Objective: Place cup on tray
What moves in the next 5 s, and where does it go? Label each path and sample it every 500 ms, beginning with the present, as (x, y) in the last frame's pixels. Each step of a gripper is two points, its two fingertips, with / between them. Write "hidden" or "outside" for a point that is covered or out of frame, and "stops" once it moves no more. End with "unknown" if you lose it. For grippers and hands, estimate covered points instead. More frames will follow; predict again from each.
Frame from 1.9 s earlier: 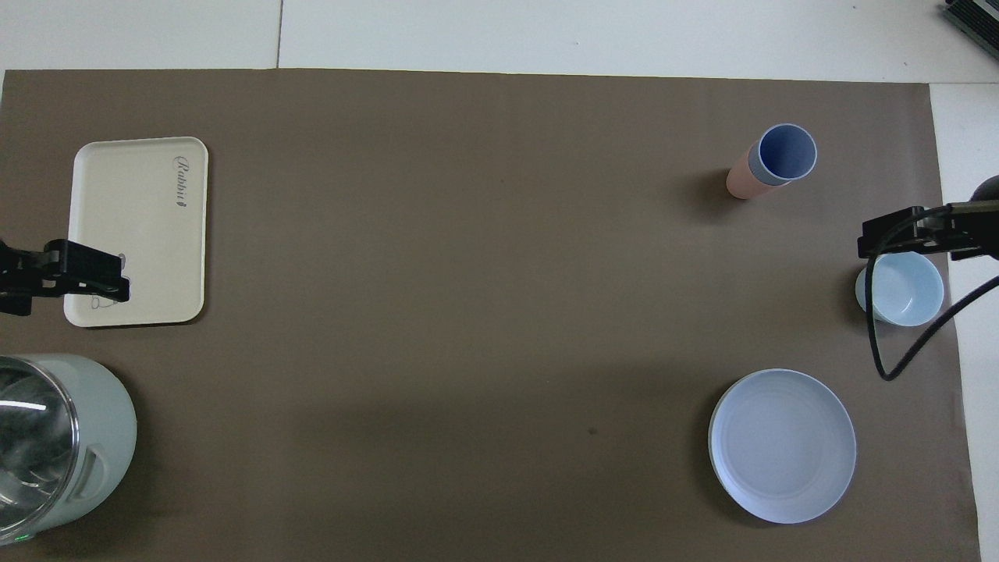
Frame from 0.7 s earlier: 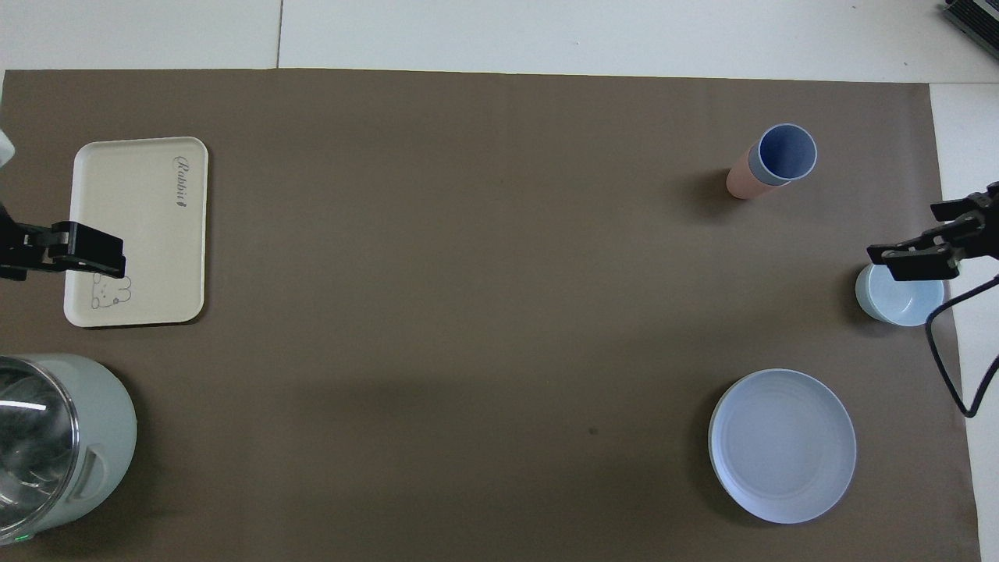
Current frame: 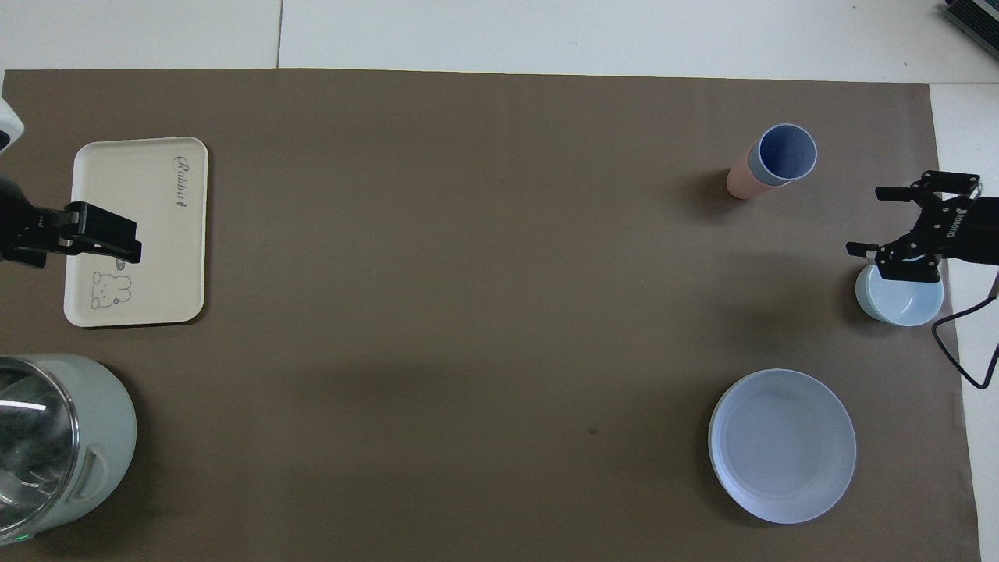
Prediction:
blue cup: (774, 159) (774, 159) (774, 159) (774, 159) (774, 159) (773, 159) (771, 159) (772, 155) (773, 132) (756, 111) (646, 153)
pink cup: (762, 169) (762, 169) (762, 169) (762, 169) (762, 169) (760, 169) (759, 169) (759, 166) (763, 144) (753, 127) (652, 165)
robot's left gripper: (131, 251)/(41, 257) (137, 249)/(48, 254) (131, 244)/(43, 251) (133, 240)/(46, 244) (139, 237)/(53, 240) (140, 230)/(54, 233) (144, 227)/(58, 230) (146, 223)/(61, 226) (207, 207)/(133, 211) (349, 159)/(289, 177) (455, 110)/(400, 142)
robot's right gripper: (876, 194)/(848, 245) (845, 181)/(821, 228) (818, 164)/(796, 208) (794, 161)/(771, 203) (794, 160)/(770, 201) (776, 150)/(750, 190) (761, 157)/(736, 195) (759, 150)/(737, 184) (762, 128)/(739, 164) (754, 114)/(729, 160) (660, 151)/(640, 201)

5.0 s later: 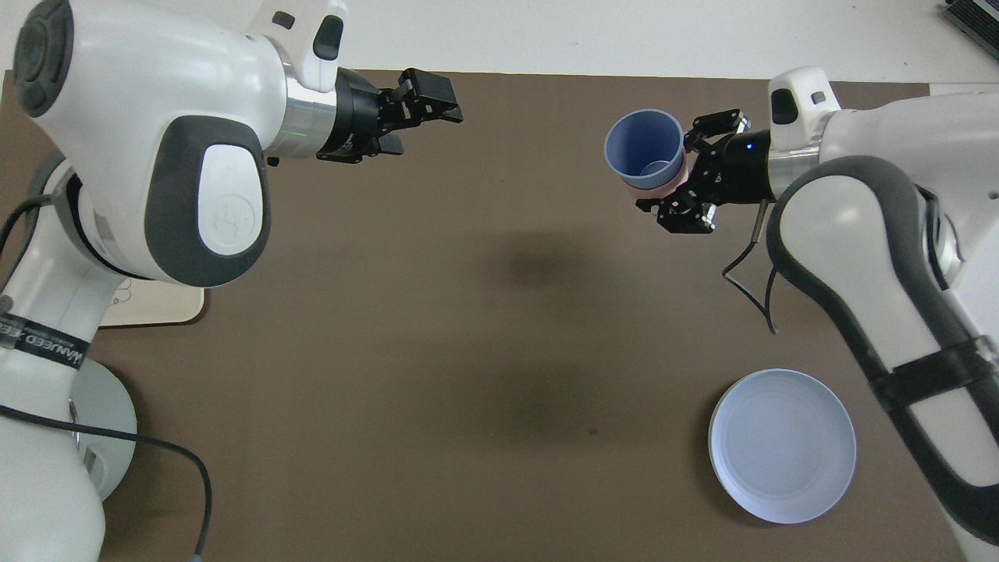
blue cup: (646, 153) (608, 170) (598, 175) (596, 177) (583, 172) (441, 117) (162, 94) (80, 150) (106, 182) (114, 192) (114, 192)
pink cup: (652, 165) (619, 181) (610, 186) (608, 188) (606, 189) (610, 183) (675, 151) (754, 138) (746, 160) (738, 180) (735, 192)
robot's left gripper: (455, 110)/(400, 142) (549, 139)/(495, 164) (572, 154)/(517, 175) (560, 183)/(552, 186) (556, 181)/(552, 182) (398, 119)/(394, 121) (109, 96)/(105, 97) (28, 157)/(25, 158) (74, 188)/(71, 189) (87, 179)/(45, 195) (86, 177)/(13, 185)
robot's right gripper: (660, 151)/(640, 201) (618, 165)/(600, 219) (617, 167)/(598, 222) (615, 169)/(598, 224) (614, 170)/(596, 225) (620, 166)/(601, 221) (687, 134)/(662, 185) (754, 120)/(729, 161) (744, 146)/(725, 185) (734, 161)/(715, 201) (731, 176)/(713, 216)

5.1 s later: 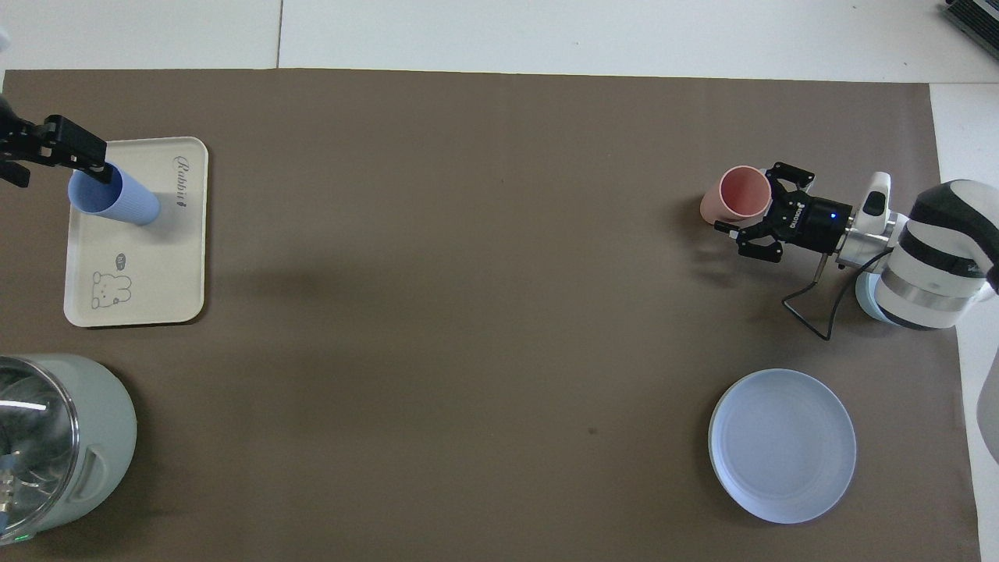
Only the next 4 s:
robot's left gripper: (102, 175)/(24, 178) (83, 210)/outside (104, 267)/(12, 265) (101, 253)/(9, 251) stops
robot's right gripper: (735, 175)/(714, 220) (738, 168)/(717, 217) (763, 153)/(742, 209) (832, 165)/(807, 223) (856, 190)/(804, 234) (884, 238)/(804, 245) outside/(918, 278) outside/(912, 286) outside/(916, 284)

